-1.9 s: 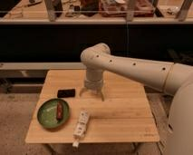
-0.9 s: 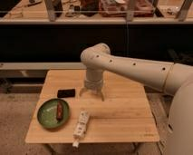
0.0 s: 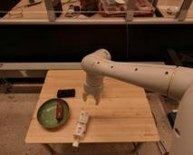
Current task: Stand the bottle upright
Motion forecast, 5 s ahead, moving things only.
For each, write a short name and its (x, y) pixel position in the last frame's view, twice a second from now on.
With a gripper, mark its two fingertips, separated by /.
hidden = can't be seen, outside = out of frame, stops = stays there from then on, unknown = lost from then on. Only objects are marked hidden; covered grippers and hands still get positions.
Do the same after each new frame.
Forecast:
robot's right gripper: (96, 103)/(84, 100) (95, 105)/(83, 101) (96, 109)/(85, 104) (98, 110)/(87, 104) (98, 114)/(87, 108) (103, 115)/(92, 109) (100, 117)/(89, 111) (97, 119)/(87, 113) (97, 120)/(87, 114) (96, 120)/(86, 114) (95, 121)/(83, 115)

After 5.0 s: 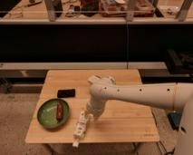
robot's right gripper: (95, 121)/(83, 115) (91, 127)/(70, 118) (85, 133)/(62, 128) (88, 142)/(65, 137) (87, 145)/(64, 141) (85, 145)/(63, 140) (83, 145)/(66, 141) (80, 146)/(67, 143) stops

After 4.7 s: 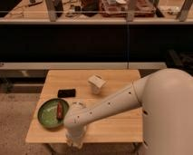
robot's right gripper: (80, 146)/(67, 143) (80, 145)/(67, 142) (82, 146)/(64, 142) (82, 146)/(66, 143) (81, 146)/(65, 143) (80, 146)/(66, 144) (74, 145)/(72, 145) (73, 145)/(71, 145) (79, 146)/(67, 145) (78, 145)/(67, 144) (77, 145)/(65, 143)

